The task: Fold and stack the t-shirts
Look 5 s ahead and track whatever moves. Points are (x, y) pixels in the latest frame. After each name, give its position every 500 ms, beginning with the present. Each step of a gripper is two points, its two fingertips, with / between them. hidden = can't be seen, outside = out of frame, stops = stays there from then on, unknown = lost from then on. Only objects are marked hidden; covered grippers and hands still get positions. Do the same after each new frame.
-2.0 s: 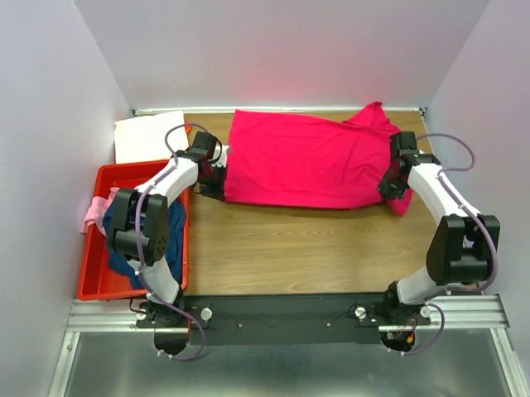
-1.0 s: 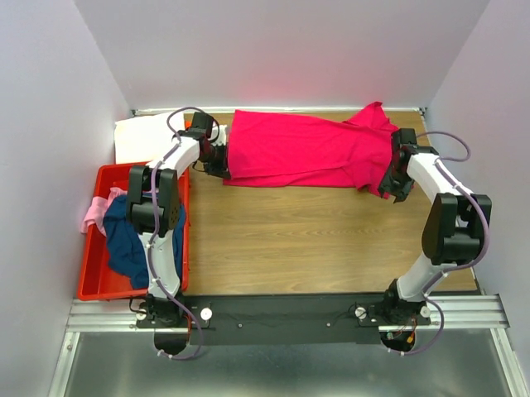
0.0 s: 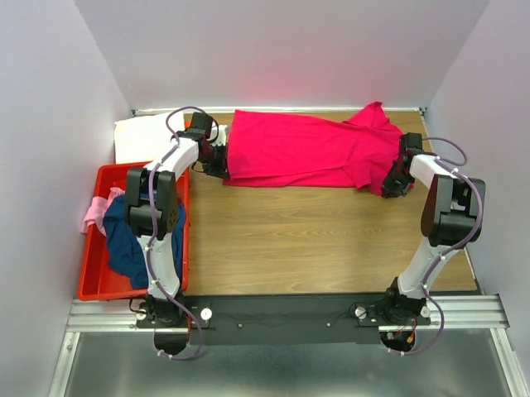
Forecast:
magenta t-shirt: (317, 151) (317, 152) (318, 159) (320, 166) (321, 170) (321, 169) (320, 162) (320, 158) stops
robot's left gripper: (229, 178)/(229, 178) (228, 179)/(228, 179) (226, 184)/(226, 184) (223, 198)/(223, 198) (222, 203)/(222, 203) (224, 192)/(224, 192) (227, 174)/(227, 174) (227, 159)/(227, 159) (229, 156)/(229, 156) (214, 146)/(229, 143) (246, 171)/(260, 168)
robot's right gripper: (384, 195)/(386, 196) (390, 194)/(390, 194) (403, 195)/(403, 195) (409, 210)/(409, 210) (407, 224)/(407, 224) (400, 212)/(400, 212) (403, 179)/(403, 179) (403, 161)/(403, 161) (402, 158)/(402, 158) (393, 154)/(406, 162) (375, 183)/(384, 188)

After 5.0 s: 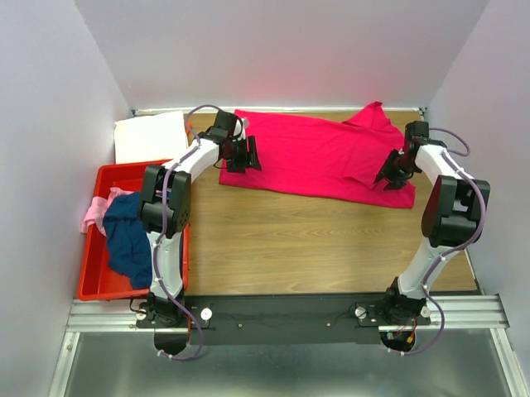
magenta t-shirt: (320, 157) (320, 157) (320, 157) (320, 157) (320, 157) (320, 158) (321, 161) (323, 167) (321, 195) stops
robot's left gripper: (246, 171)/(260, 168) (244, 175)/(258, 172) (242, 180)/(257, 177) (242, 180)/(256, 178) (242, 180)/(256, 179) (240, 176)/(254, 175) (244, 174)/(258, 173) (242, 188)/(255, 187) (238, 219)/(252, 218) (240, 187)/(255, 187) (232, 209)/(247, 210)
robot's right gripper: (375, 183)/(384, 188) (370, 184)/(376, 188) (369, 183)/(369, 183) (365, 162)/(365, 162) (354, 152)/(355, 153) (349, 138)/(365, 149) (350, 174)/(367, 184) (355, 192)/(374, 202) (361, 224)/(381, 236) (363, 189)/(383, 199) (362, 198)/(382, 208)

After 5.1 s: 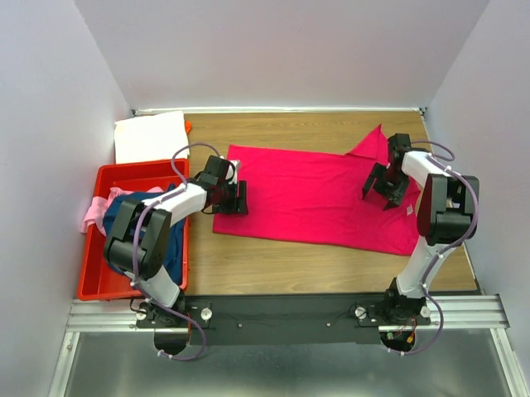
magenta t-shirt: (320, 198) (330, 213) (330, 222) stops
robot's left gripper: (232, 212)/(247, 213) (238, 236)/(253, 236) (243, 206)/(262, 206) (223, 168)/(237, 167) (224, 168)/(232, 168) (227, 168)/(234, 168) (233, 169)/(233, 169) stops
robot's right gripper: (365, 199)/(384, 209) (373, 211)/(392, 222) (378, 198)/(398, 210) (378, 152)/(395, 163) (374, 152)/(391, 164) (371, 157)/(387, 169) (370, 160)/(386, 171) (370, 169)/(382, 177) (373, 172)/(378, 176) (377, 170)/(377, 170) (382, 170)/(382, 170)

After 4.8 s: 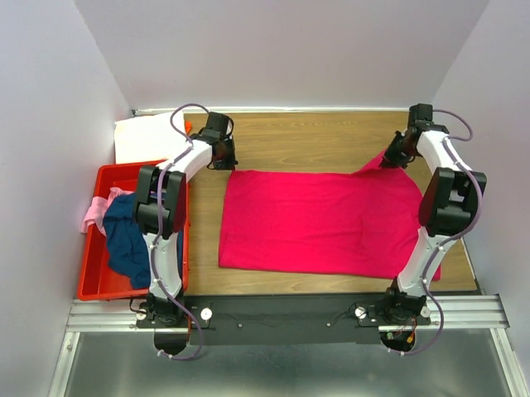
magenta t-shirt: (330, 222) (330, 223) (329, 230) (329, 235) (329, 238) (330, 240) (330, 240) (328, 237) (313, 226) stops
robot's left gripper: (234, 168)/(234, 168) (233, 166)/(233, 166) (228, 177)/(228, 177) (223, 190)/(223, 190) (221, 207)/(221, 207) (215, 201)/(227, 199) (232, 206)/(243, 205) (233, 200)/(243, 199) (226, 167)/(236, 165) (226, 163)/(236, 160) (232, 175)/(243, 173)
robot's right gripper: (381, 166)/(381, 166) (385, 180)/(385, 180) (392, 190)/(392, 190) (395, 215)/(395, 215) (397, 227)/(397, 227) (380, 238)/(396, 249) (378, 210)/(393, 220) (378, 197)/(393, 206) (380, 179)/(394, 188) (401, 196)/(415, 206) (408, 203)/(419, 210)

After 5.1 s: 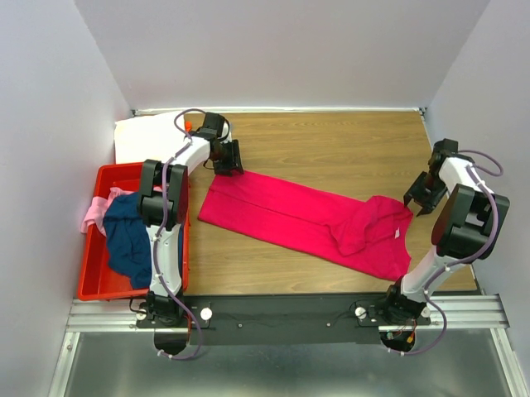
magenta t-shirt: (310, 223) (310, 223) (311, 220) (314, 213) (317, 202) stops
robot's left gripper: (232, 175)/(243, 173) (232, 175)/(243, 173) (232, 174)/(243, 172) (234, 170)/(242, 168) (230, 156)/(240, 154) (232, 145)/(243, 144) (236, 157)/(246, 158) (237, 158)/(248, 159) (238, 159)/(249, 159) (238, 159)/(248, 160) (259, 166)/(269, 168)
robot's right gripper: (407, 207)/(417, 214) (406, 210)/(416, 216) (410, 214)/(410, 214) (413, 198)/(413, 198) (410, 176)/(420, 183) (382, 189)/(389, 194) (375, 211)/(379, 214) (378, 208)/(382, 211) (378, 209)/(381, 212) (382, 206)/(382, 206) (388, 220)/(388, 220)

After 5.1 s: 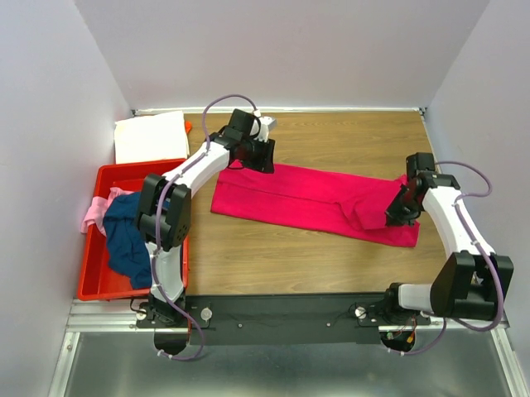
robot's right gripper: (388, 224)/(388, 224) (387, 236)/(394, 241) (352, 209)/(362, 214) (346, 221)/(354, 224) (351, 225)/(360, 228) (355, 226)/(357, 227) (357, 227)/(357, 227) (350, 229)/(350, 229) (347, 228)/(347, 228) (340, 227)/(354, 232) (362, 200)/(381, 211)

